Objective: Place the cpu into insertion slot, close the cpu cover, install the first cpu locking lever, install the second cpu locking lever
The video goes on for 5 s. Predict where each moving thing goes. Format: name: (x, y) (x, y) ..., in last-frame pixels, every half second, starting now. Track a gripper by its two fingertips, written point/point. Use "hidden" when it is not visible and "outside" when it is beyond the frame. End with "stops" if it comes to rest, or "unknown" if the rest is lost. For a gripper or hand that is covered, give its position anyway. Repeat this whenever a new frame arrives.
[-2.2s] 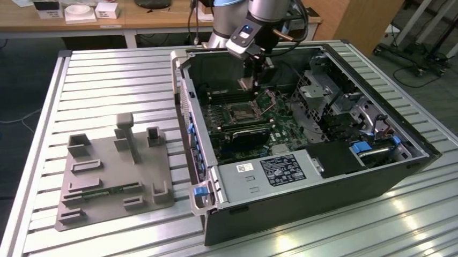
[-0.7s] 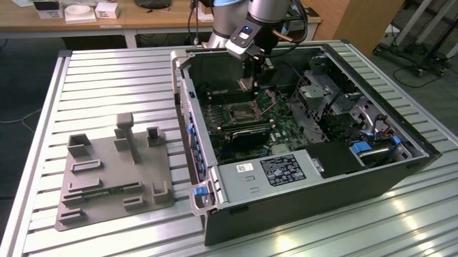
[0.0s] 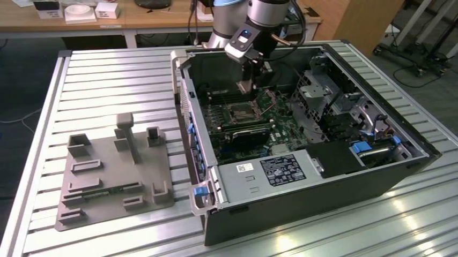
square silver CPU: (248, 86) (247, 88) (247, 91) (247, 93) (246, 95) (246, 97) stops
gripper: (254, 96)/(247, 85) (253, 99)/(247, 87) (252, 101)/(247, 89) (251, 104)/(246, 92) (250, 106)/(245, 94) stops

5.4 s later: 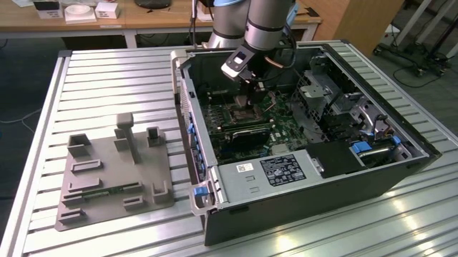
square silver CPU: (245, 100) (245, 102) (245, 105) (245, 106) (245, 108) stops
gripper: (249, 110)/(244, 99) (249, 112)/(243, 101) (248, 114)/(243, 103) (248, 116)/(243, 105) stops

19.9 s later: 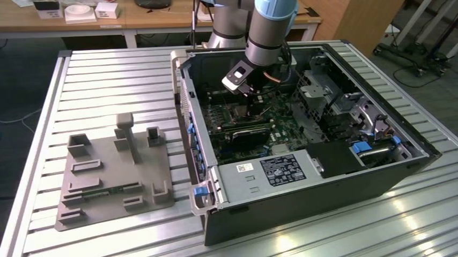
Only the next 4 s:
gripper: (249, 120)/(244, 106) (249, 120)/(244, 106) (250, 119)/(244, 105) (250, 118)/(245, 104) (250, 116)/(245, 104) (249, 114)/(245, 107) (248, 111)/(247, 109) stops

